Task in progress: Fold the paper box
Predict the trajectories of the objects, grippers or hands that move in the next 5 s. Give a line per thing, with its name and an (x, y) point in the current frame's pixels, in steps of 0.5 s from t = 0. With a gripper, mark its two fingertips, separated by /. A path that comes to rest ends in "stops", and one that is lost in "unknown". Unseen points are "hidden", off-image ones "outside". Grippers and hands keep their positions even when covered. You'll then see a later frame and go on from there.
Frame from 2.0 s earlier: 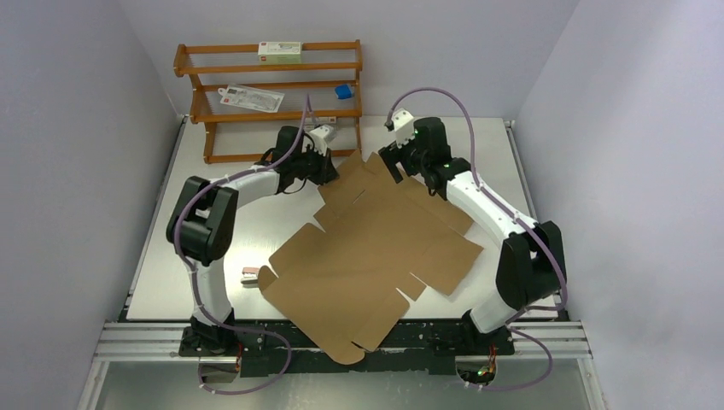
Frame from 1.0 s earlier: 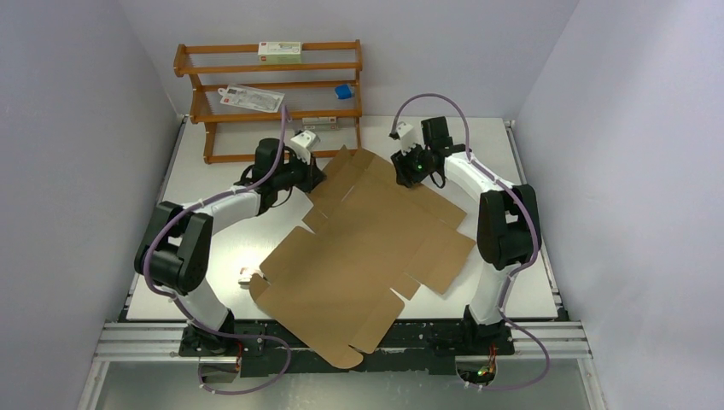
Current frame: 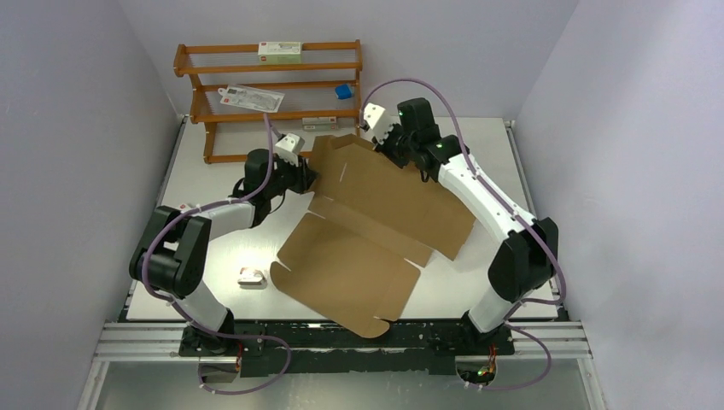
brown cardboard box: (366, 233) (364, 232) (364, 235) (365, 235) (366, 234) (367, 237) (369, 241) (368, 244) (367, 249) (365, 247) (365, 237)
robot's left gripper: (312, 171)/(318, 173) (303, 174)/(318, 177) (299, 196)/(315, 194) (312, 208)/(320, 207) (313, 204)/(318, 204) (317, 208)/(323, 210) (318, 215)/(327, 215) (319, 218)/(320, 218) (315, 226)/(316, 226) (315, 222)/(316, 222) (319, 210)/(321, 211)
robot's right gripper: (388, 151)/(388, 151) (381, 153)/(381, 153) (382, 158)/(382, 157) (382, 159)/(382, 159) (383, 156)/(383, 156) (383, 156)/(383, 156) (382, 169)/(382, 168) (387, 165)/(387, 165) (391, 164)/(391, 164) stops

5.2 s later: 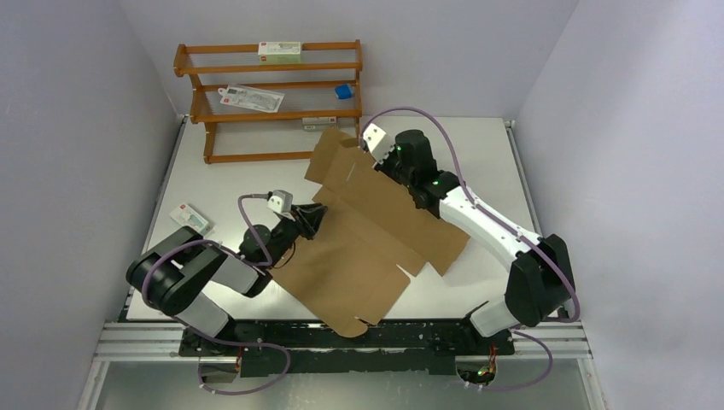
brown cardboard box: (365, 232) (363, 231) (368, 236) (369, 247) (369, 250) (370, 251) (371, 253) (371, 256) stops
robot's left gripper: (323, 204)/(327, 206) (305, 185)/(320, 190) (268, 168)/(289, 170) (253, 154)/(271, 154) (285, 168)/(298, 170) (305, 174)/(312, 178) (311, 188)/(316, 191) (305, 197)/(312, 200) (305, 204)/(313, 210) (312, 204)/(322, 214) (316, 201)/(330, 212)
robot's right gripper: (392, 158)/(392, 158) (382, 156)/(382, 155) (368, 163)/(368, 163) (365, 183)/(365, 183) (364, 183)/(364, 183) (367, 180)/(367, 180) (365, 184)/(365, 184) (361, 189)/(361, 188) (362, 198)/(362, 198) stops

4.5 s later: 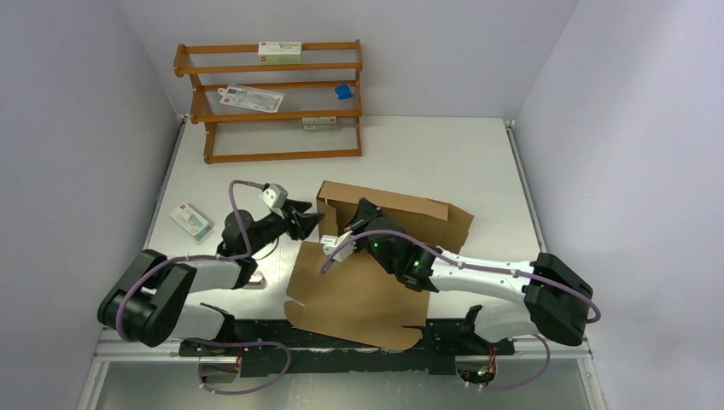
brown cardboard box: (370, 263) (369, 259) (366, 258) (364, 258) (361, 258) (357, 257) (351, 254) stops
robot's left gripper: (312, 204)/(323, 214) (316, 200)/(330, 211) (316, 199)/(329, 207) (315, 199)/(328, 205) (311, 200)/(323, 202) (303, 199)/(318, 198) (298, 195)/(312, 191) (302, 201)/(306, 200) (307, 201)/(309, 201) (304, 200)/(312, 201) (286, 200)/(312, 203)
robot's right gripper: (360, 200)/(359, 200) (358, 202)/(358, 202) (354, 204)/(354, 204) (352, 204)/(352, 204) (350, 205)/(350, 205) (347, 206)/(347, 206) (340, 204)/(340, 204) (340, 208)/(340, 204) (353, 212)/(358, 196) (367, 214)/(383, 194) (370, 207)/(402, 186)

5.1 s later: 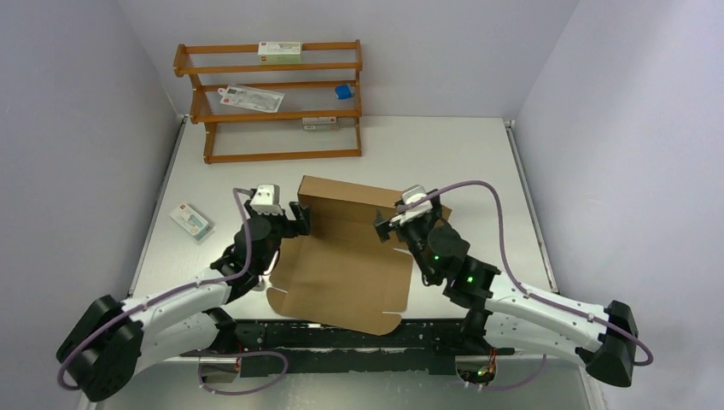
robot's left gripper: (280, 204)/(308, 205) (264, 193)/(291, 186) (284, 189)/(307, 184) (294, 193)/(314, 190) (292, 198)/(311, 195) stops
robot's right gripper: (378, 206)/(414, 189) (392, 187)/(426, 190) (386, 197)/(416, 206) (385, 197)/(408, 205) (379, 188)/(394, 194) (376, 187)/(389, 193) (386, 191)/(410, 196) (394, 218)/(419, 225) (391, 223)/(414, 232) (385, 221)/(406, 229) (378, 216)/(396, 220)

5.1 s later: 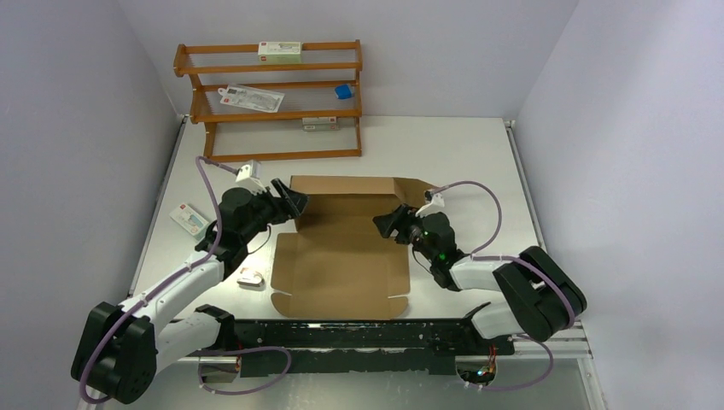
robot's left gripper: (290, 200)/(309, 196) (292, 201)/(310, 198) (287, 199)/(306, 195) (280, 205)/(301, 201) (275, 201)/(298, 199) (307, 213)/(329, 220) (333, 226)/(353, 241) (350, 235)/(369, 252) (358, 241)/(379, 259) (359, 236)/(384, 251) (366, 232)/(390, 247)
robot's right gripper: (374, 217)/(391, 220) (367, 220)/(384, 221) (376, 219)/(397, 218) (395, 206)/(423, 204) (413, 198)/(447, 187) (406, 183)/(433, 163) (399, 188)/(414, 171) (398, 191)/(404, 184) (396, 194)/(399, 191) stops

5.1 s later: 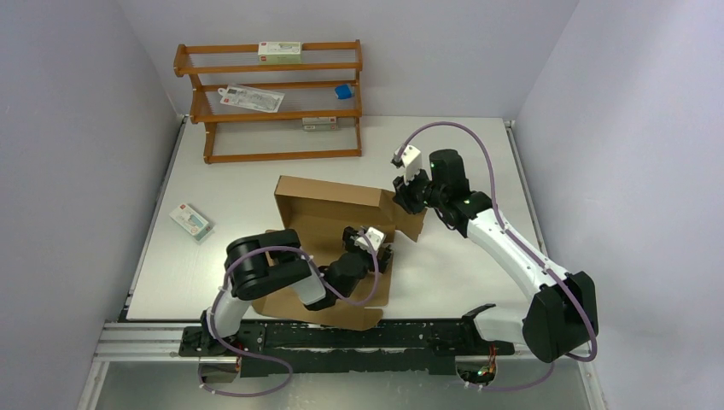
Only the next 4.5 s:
brown cardboard box: (333, 249) (332, 249) (329, 248) (327, 250) (329, 255) (323, 260) (320, 262) (319, 262) (313, 265) (312, 264)
robot's left gripper: (367, 230)/(392, 244) (366, 229)/(391, 241) (359, 227)/(378, 231) (360, 227)/(375, 229) (360, 228)/(376, 231) (356, 230)/(372, 234) (349, 227)/(367, 232) (332, 239)/(349, 241) (328, 243)/(348, 247) (336, 238)/(359, 248)
robot's right gripper: (393, 198)/(398, 193) (392, 200)/(397, 195) (394, 199)/(398, 195) (383, 204)/(387, 201) (369, 207)/(376, 203) (362, 214)/(371, 206) (359, 214)/(370, 204) (356, 222)/(366, 212) (352, 225)/(361, 215) (350, 225)/(358, 215)

